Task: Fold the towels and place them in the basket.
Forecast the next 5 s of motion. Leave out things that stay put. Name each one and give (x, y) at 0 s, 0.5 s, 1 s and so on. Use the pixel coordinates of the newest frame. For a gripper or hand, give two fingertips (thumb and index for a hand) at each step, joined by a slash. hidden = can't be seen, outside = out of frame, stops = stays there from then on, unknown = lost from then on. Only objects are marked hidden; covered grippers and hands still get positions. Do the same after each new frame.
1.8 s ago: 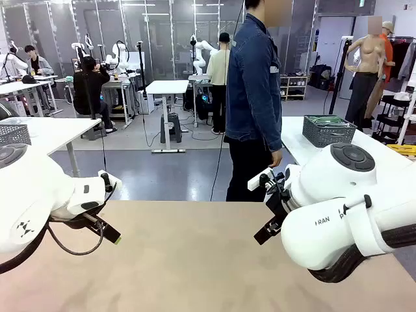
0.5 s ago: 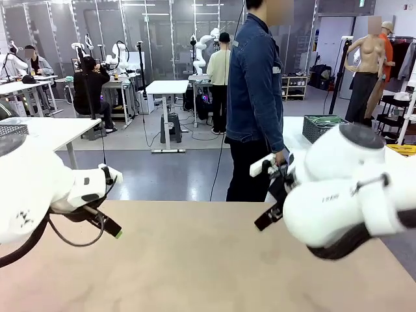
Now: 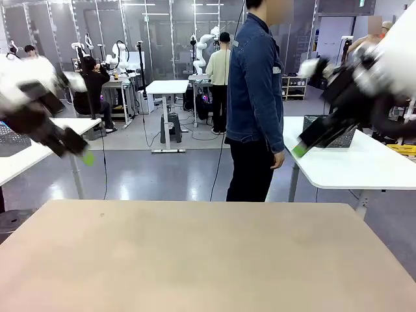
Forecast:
dark grey perforated basket: (329, 131) (329, 131) (329, 131) (329, 131) (329, 131) (329, 116) (330, 98) (331, 83) (331, 80) (328, 111) (328, 146)
green towel: (328, 121) (328, 121) (328, 121) (328, 121) (328, 121) (324, 109) (320, 94) (310, 95) (297, 116) (297, 116) hidden
green towel: (328, 124) (328, 124) (328, 124) (328, 124) (328, 124) (325, 112) (322, 96) (313, 98) (297, 120) (297, 120) hidden
hand on the left: (279, 166)/(271, 168) (278, 167)/(270, 169) (280, 170)/(271, 172) (298, 153)/(292, 157) (333, 128)/(335, 136) (339, 110)/(343, 117) (337, 94)/(341, 99) (336, 80)/(340, 84) (337, 76)/(342, 80) (337, 103)/(343, 110) (345, 136)/(350, 146)
robot's left gripper: (94, 163)/(71, 155) (9, 87)/outside outside outside stops
robot's right gripper: (317, 149)/(293, 157) (413, 104)/(385, 108) outside outside stops

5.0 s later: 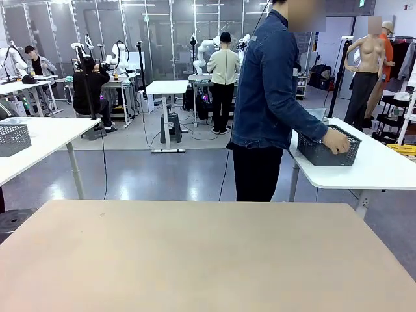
dark grey perforated basket: (328, 146) (350, 151) (384, 157) stops
light blue towel with loop: (311, 119) (311, 119) (311, 119) (311, 119) (311, 119) (311, 119) (301, 107) (282, 113) (246, 130) (211, 147) (194, 166)
hand on the left: (345, 136)/(350, 146) (360, 142)/(366, 153) (246, 177)/(237, 181) (267, 173)/(258, 177) (288, 169)/(280, 172) (285, 168)/(277, 171) (287, 134)/(284, 139) (271, 108)/(271, 115) (237, 109)/(238, 115) (203, 110)/(205, 115) (165, 126)/(164, 131)
hand on the right: outside outside (346, 141)/(365, 141) (324, 136)/(335, 135) (301, 131)/(306, 128) (298, 118)/(302, 116) (291, 101)/(301, 95) (272, 98)/(286, 96) (247, 121)/(254, 122) (221, 143)/(222, 148) (234, 151)/(232, 160)

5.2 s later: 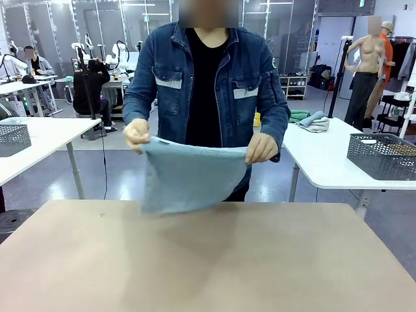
light blue towel with loop: (193, 174) (187, 242) (187, 268) (185, 260) stops
hand on the left: (148, 136)/(146, 142) (126, 171)/(118, 181) (142, 226)/(144, 235) (147, 219)/(145, 227) (139, 213)/(131, 220) (156, 205)/(150, 211) (175, 201)/(170, 206) (203, 194)/(196, 197) (258, 173)/(249, 174) (278, 177)/(269, 178) (287, 170)/(278, 172)
hand on the right: (249, 151)/(247, 162) (252, 162)/(251, 173) (234, 223)/(233, 233) (231, 218)/(231, 226) (238, 199)/(243, 207) (236, 176)/(240, 182) (241, 163)/(245, 168) (241, 154)/(243, 159) (258, 138)/(262, 142) outside outside
robot's left gripper: outside outside outside outside outside outside outside outside (10, 184)/(18, 143) (12, 191)/(21, 150) (13, 192)/(23, 151)
robot's right gripper: outside outside outside outside outside outside outside (412, 90)/(400, 118) (342, 162)/(347, 201) (334, 179)/(342, 220) (334, 179)/(342, 220)

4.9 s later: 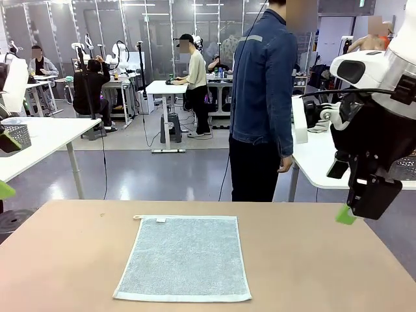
green towel: hidden (297, 116) hidden (297, 116) (297, 116) (297, 116) (297, 115) (301, 111) (306, 98) (301, 110) (296, 121)
hand on the left: (287, 170)/(278, 172) outside outside outside outside outside (284, 156)/(278, 159) (282, 153)/(276, 157) (310, 115)/(307, 124) (309, 120)/(306, 128) (308, 125)/(304, 131)
hand on the right: outside outside outside (300, 114)/(307, 114) (301, 115)/(308, 115) (303, 101)/(306, 99) (303, 111)/(308, 111) (305, 102)/(309, 102) (304, 81)/(309, 78) (303, 91)/(308, 89) (303, 101)/(307, 100)
robot's left gripper: (13, 192)/(22, 151) (38, 221)/(50, 182) (81, 272)/(95, 237) (99, 286)/(109, 253) (101, 291)/(111, 258) (104, 295)/(114, 263) (111, 306)/(122, 274) (118, 310)/(128, 278) (121, 311)/(130, 280) (125, 304)/(131, 286) (127, 297)/(131, 284)
robot's right gripper: (334, 179)/(342, 220) (312, 198)/(322, 238) (253, 241)/(256, 279) (243, 261)/(246, 296) (241, 264)/(245, 299) (239, 267)/(243, 301) (235, 276)/(237, 310) (235, 282)/outside (238, 285)/outside (237, 284)/(239, 310) (236, 283)/(238, 303)

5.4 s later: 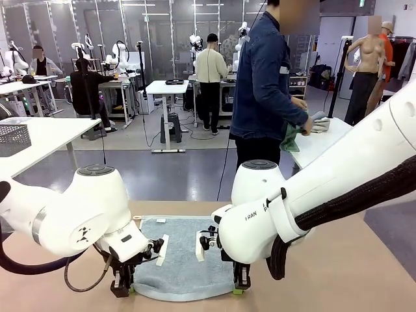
light blue towel with loop: (185, 258) (183, 265) (181, 268) (182, 266) (184, 262) (186, 258) stops
green towel: (292, 130) (342, 111) (332, 135) hidden hidden hidden hidden hidden hidden hidden hidden
hand on the left: (307, 129)/(303, 134) (346, 91)/(348, 100) (322, 125)/(325, 135) outside outside outside outside outside outside outside outside
hand on the right: (302, 109)/(307, 109) (326, 85)/(331, 83) outside outside outside outside outside outside (294, 115)/(301, 116) (296, 114)/(306, 114) outside
robot's left gripper: (129, 293)/(130, 290) (127, 295)/(129, 291) (124, 275)/(125, 271) (119, 273)/(120, 269) (133, 250)/(134, 247) (140, 239)/(141, 236) (142, 236)/(143, 229) (139, 238)/(141, 225) (132, 233)/(136, 215) stops
robot's right gripper: (237, 288)/(237, 294) (235, 289)/(235, 290) (232, 287)/(232, 288) (236, 262)/(236, 263) (235, 251)/(234, 252) (236, 239)/(236, 239) (233, 234)/(233, 239) (235, 221)/(234, 237) (238, 215)/(237, 234) stops

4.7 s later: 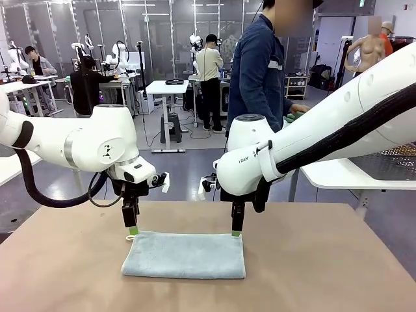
hand on the left: outside outside outside outside (309, 133)/(311, 140) outside outside outside (285, 159)/(278, 163) (286, 157)/(281, 162) outside
hand on the right: (297, 114)/(309, 112) outside outside outside outside outside outside outside outside (294, 112)/(300, 111) (298, 107)/(304, 106)
robot's left gripper: (134, 233)/(137, 214) (134, 233)/(137, 214) (134, 233)/(137, 214) (135, 210)/(137, 192) (97, 171)/(99, 156) (37, 163)/(40, 144) (32, 165)/(35, 145) (1, 120)/(4, 101) outside stops
robot's right gripper: (237, 214)/(235, 234) (237, 214)/(235, 234) (237, 214)/(235, 234) (244, 209)/(236, 228) (264, 221)/(238, 232) (253, 233)/(224, 235) (253, 233)/(224, 234) (254, 241)/(225, 241) (252, 256)/(224, 253) (236, 256)/(231, 255) (231, 253)/(229, 253)

